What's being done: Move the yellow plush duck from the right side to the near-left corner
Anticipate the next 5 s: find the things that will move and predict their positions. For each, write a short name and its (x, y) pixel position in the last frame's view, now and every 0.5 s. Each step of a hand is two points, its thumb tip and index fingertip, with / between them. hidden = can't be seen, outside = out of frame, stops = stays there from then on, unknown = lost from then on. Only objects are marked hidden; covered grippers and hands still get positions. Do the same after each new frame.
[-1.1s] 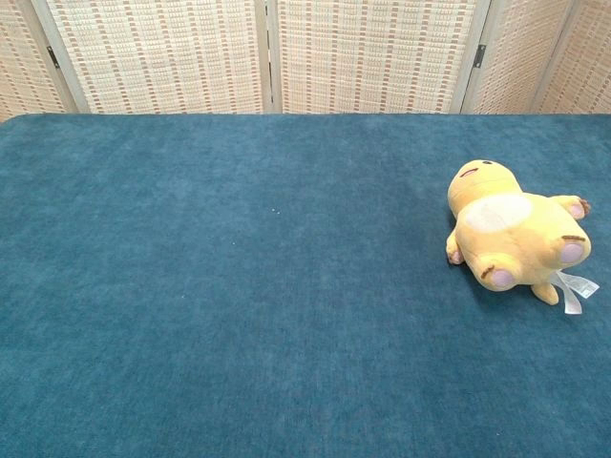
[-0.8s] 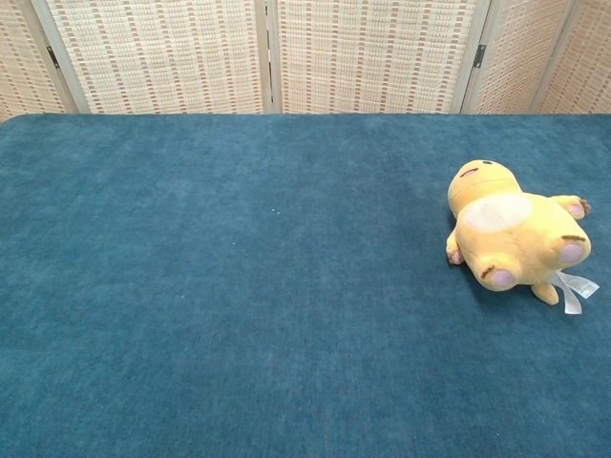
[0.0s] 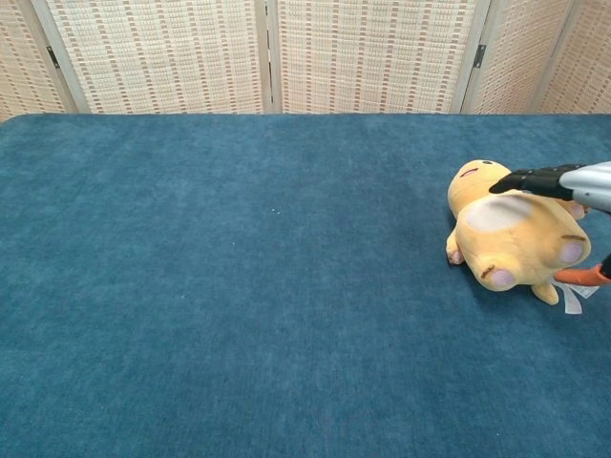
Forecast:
yellow plush duck: (515, 229) (519, 232) (387, 202) (312, 279) (313, 297) (313, 301) (313, 301) (314, 301) (310, 302) (273, 298) (177, 273)
left robot hand: outside outside outside outside outside outside (94, 355)/(196, 213) (242, 374)/(345, 255) (336, 384)/(430, 295) (289, 353)/(335, 308) (197, 294)/(213, 268)
right robot hand: (555, 276)/(490, 190) (515, 249)/(479, 212) (395, 234)/(354, 192) (331, 312)/(275, 258) (368, 339)/(278, 235) (564, 271)/(532, 169) outside outside outside outside outside

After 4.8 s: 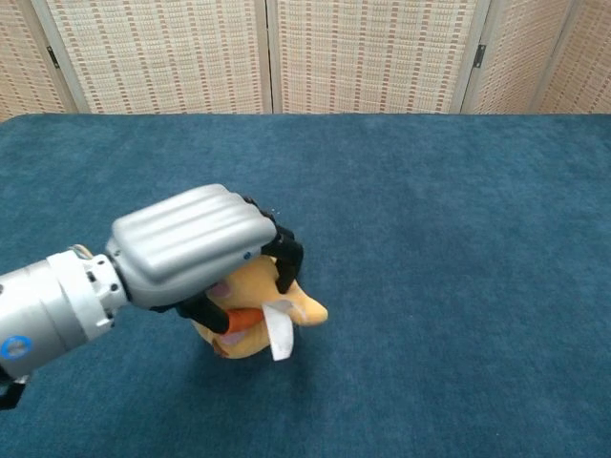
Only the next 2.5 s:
yellow plush duck: (244, 287) (76, 253) (26, 288) (28, 315) (47, 311) (68, 311)
left robot hand: (264, 314)/(282, 291) (96, 263)/(110, 233) (23, 305)/(41, 276) (26, 337)/(57, 287) (0, 310)/(38, 200) outside

